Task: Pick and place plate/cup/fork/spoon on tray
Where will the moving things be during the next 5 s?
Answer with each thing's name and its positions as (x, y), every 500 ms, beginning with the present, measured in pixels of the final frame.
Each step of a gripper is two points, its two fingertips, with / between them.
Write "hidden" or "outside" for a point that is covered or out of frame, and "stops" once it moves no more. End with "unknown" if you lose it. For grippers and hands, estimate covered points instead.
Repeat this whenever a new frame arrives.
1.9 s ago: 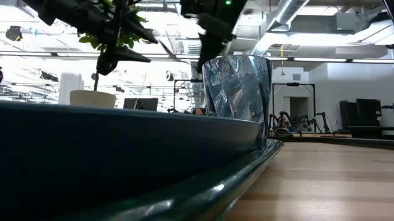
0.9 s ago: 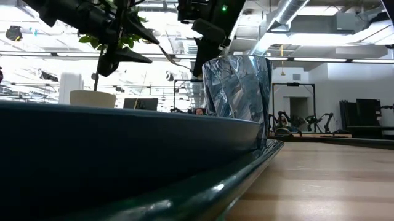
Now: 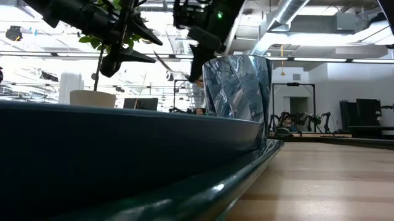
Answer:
metal fork with wooden handle: (183, 74) (183, 74) (183, 76) (183, 76) (179, 83) (162, 78) (100, 53) (26, 62) (17, 82) (7, 102) (25, 106)
robot's left gripper: (155, 61)/(161, 47) (157, 57)/(159, 53) (155, 61)/(157, 58) (153, 66)/(153, 66) (150, 73)/(150, 73) (138, 67)/(138, 67) (101, 23)/(101, 23) (50, 42)/(50, 42) (17, 72)/(17, 72) (32, 93)/(32, 93) (60, 100)/(60, 100)
robot's right gripper: (188, 79)/(189, 79) (189, 79)/(189, 79) (188, 79)/(189, 79) (187, 78)/(188, 78) (187, 72)/(193, 70) (218, 24)/(219, 29) (249, 7)/(247, 15) (274, 31)/(267, 36) (269, 35)/(263, 43) (263, 36)/(258, 43) (259, 33)/(256, 42)

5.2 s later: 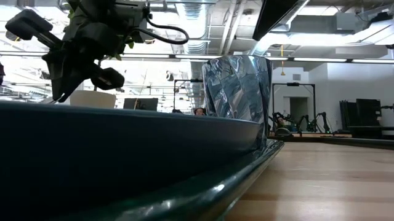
robot's left gripper: (59, 99)/(59, 99) (55, 114)/(55, 114) (66, 116)/(64, 115) (52, 126)/(48, 124) (57, 127)/(54, 126) (59, 128)/(52, 126) (76, 111)/(68, 107) outside outside outside (100, 26)/(97, 18)
robot's right gripper: (259, 32)/(255, 41) (257, 30)/(254, 40) (255, 28)/(253, 39) (255, 27)/(253, 38) (254, 26)/(252, 38) (254, 26)/(252, 38) (246, 17)/(244, 31) outside outside outside outside/(300, 13)

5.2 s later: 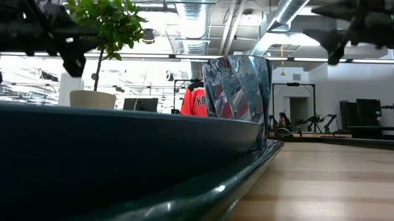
robot's left gripper: (103, 42)/(100, 35) (105, 53)/(102, 46) (106, 57)/(103, 51) stops
robot's right gripper: (313, 7)/(303, 29) (313, 21)/(304, 42) (309, 40)/(302, 58) (308, 50)/(302, 67) stops

